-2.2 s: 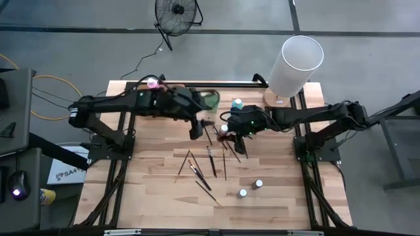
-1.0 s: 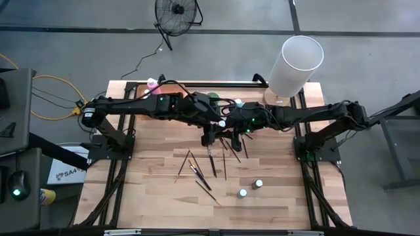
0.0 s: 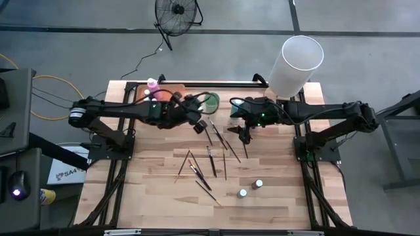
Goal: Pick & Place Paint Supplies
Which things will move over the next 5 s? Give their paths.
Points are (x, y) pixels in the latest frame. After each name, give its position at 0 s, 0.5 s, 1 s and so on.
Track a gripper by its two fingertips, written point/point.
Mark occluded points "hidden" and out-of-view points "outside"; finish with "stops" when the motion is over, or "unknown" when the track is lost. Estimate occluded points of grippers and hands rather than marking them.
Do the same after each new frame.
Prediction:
small red paint bottle: (199, 111) (177, 103) (170, 103) hidden hidden hidden hidden hidden hidden hidden hidden
robot's left gripper: (198, 104)/(202, 108) (175, 96)/(180, 97) (167, 97)/(171, 98) (170, 101)/(174, 102) (170, 105)/(174, 105) (169, 105)/(174, 106) (168, 109)/(177, 110) (169, 104)/(178, 106) (177, 92)/(187, 96) (185, 98)/(194, 105) (189, 108)/(196, 116)
robot's right gripper: (227, 129)/(230, 117) (226, 126)/(230, 114) (226, 125)/(230, 113) (226, 124)/(230, 113) (226, 124)/(230, 113) (226, 125)/(229, 113) (226, 125)/(229, 113) (226, 125)/(229, 113) (239, 129)/(243, 117) (266, 169)/(264, 156) (268, 185)/(271, 174)

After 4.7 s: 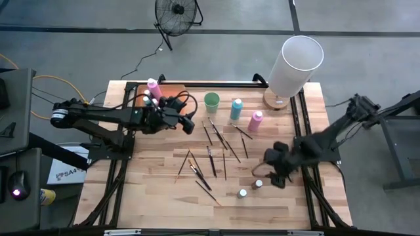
small brown paint bottle: (257, 184) (257, 184) (257, 184) (256, 182) (256, 182) (248, 168) (236, 145) (231, 141) stops
robot's left gripper: (187, 104)/(195, 111) (190, 109)/(197, 117) (190, 109)/(197, 117) (190, 109)/(197, 117) (190, 109)/(197, 117) (204, 118)/(207, 128) (216, 126)/(217, 136) (229, 128)/(230, 139) (231, 133)/(232, 144) (232, 136)/(232, 142) (232, 137)/(233, 142)
robot's right gripper: (265, 177)/(267, 165) (268, 195)/(269, 183) (256, 188)/(259, 179) (249, 184)/(252, 176) (250, 185)/(251, 180) (245, 182)/(245, 178) (228, 154)/(228, 150) (222, 154)/(222, 150) stops

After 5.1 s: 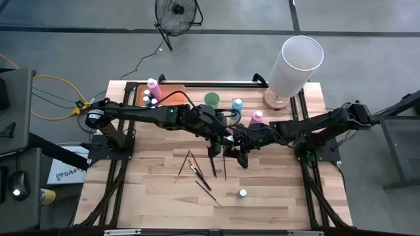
small brown paint bottle: (229, 142) (215, 124) (193, 109) hidden hidden hidden hidden hidden (178, 111) (178, 111) hidden
robot's left gripper: (232, 137)/(233, 142) (217, 119)/(219, 124) (185, 97)/(189, 99) (174, 92)/(178, 93) (177, 97)/(181, 98) (178, 102)/(182, 103) (177, 103)/(181, 105) (176, 103)/(184, 105) (185, 93)/(192, 97) (195, 93)/(202, 98) (199, 102)/(206, 108)
robot's right gripper: (223, 155)/(223, 148) (239, 154)/(241, 144) (244, 147)/(245, 136) (243, 143)/(245, 133) (242, 140)/(245, 130) (242, 140)/(245, 130) (242, 141)/(245, 130) (242, 141)/(245, 130) (257, 154)/(260, 143) (266, 172)/(268, 161) (263, 186)/(260, 175)

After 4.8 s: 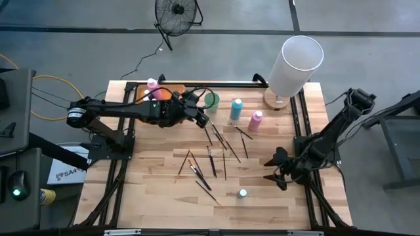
small teal paint bottle: (241, 193) (241, 193) (241, 192) (240, 190) (239, 186) (235, 170) (227, 151) (225, 148) (220, 141) (210, 128) hidden
robot's left gripper: (198, 100)/(205, 106) (200, 105)/(207, 111) (202, 107)/(209, 113) (205, 112)/(210, 119) (207, 117)/(212, 124) (220, 127)/(221, 136) (222, 137)/(222, 147) (226, 138)/(227, 147) (227, 140)/(228, 145) (220, 128)/(221, 133) (182, 97)/(187, 100)
robot's right gripper: (263, 178)/(264, 167) (256, 188)/(253, 176) (243, 200)/(239, 188) (236, 198)/(234, 188) (235, 198)/(234, 194) (233, 182)/(233, 178) (221, 162)/(221, 158) (219, 158)/(219, 154) (220, 158)/(219, 154) (228, 160)/(229, 150) (234, 152)/(235, 141)

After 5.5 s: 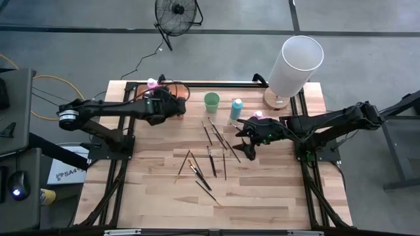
robot's left gripper: (165, 91)/(170, 91) (160, 93)/(165, 93) (162, 95)/(166, 96) (163, 97)/(168, 97) (161, 98)/(168, 98) (163, 90)/(172, 91) (164, 80)/(173, 82) (172, 83)/(181, 86) (175, 85)/(183, 89) (176, 87)/(184, 90) (179, 89)/(186, 93)
robot's right gripper: (232, 147)/(235, 136) (231, 143)/(235, 133) (231, 142)/(235, 131) (231, 142)/(235, 132) (231, 142)/(235, 132) (232, 141)/(236, 131) (255, 137)/(262, 129) (257, 138)/(266, 132) (254, 130)/(263, 125) (248, 125)/(256, 120) (244, 124)/(249, 120)

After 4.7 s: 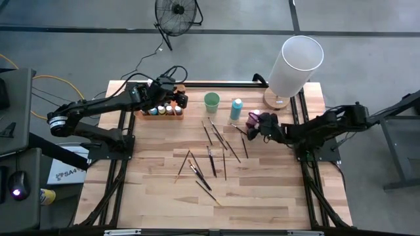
large pink paint bottle: (253, 121) (247, 122) (235, 122) (230, 118) (230, 119) (230, 120) (230, 120) (229, 121) (212, 107) (189, 88) (174, 84)
thin black paintbrush: (241, 131) (239, 137) (234, 141) stops
robot's left gripper: (177, 87)/(184, 91) (188, 94)/(193, 99) (204, 100)/(206, 108) (224, 101)/(224, 110) (234, 108)/(234, 117) (237, 110)/(236, 116) (237, 111)/(236, 117) (237, 111)/(236, 116) (220, 92)/(222, 97) (189, 76)/(192, 79) (169, 69)/(173, 70)
robot's right gripper: (245, 123)/(253, 118) (239, 130)/(242, 126) (229, 131)/(231, 126) (224, 125)/(225, 119) (224, 125)/(226, 119) (224, 127)/(226, 121) (224, 127)/(225, 120) (224, 128)/(226, 120) (235, 127)/(239, 117) (237, 124)/(241, 115) (237, 122)/(242, 113)

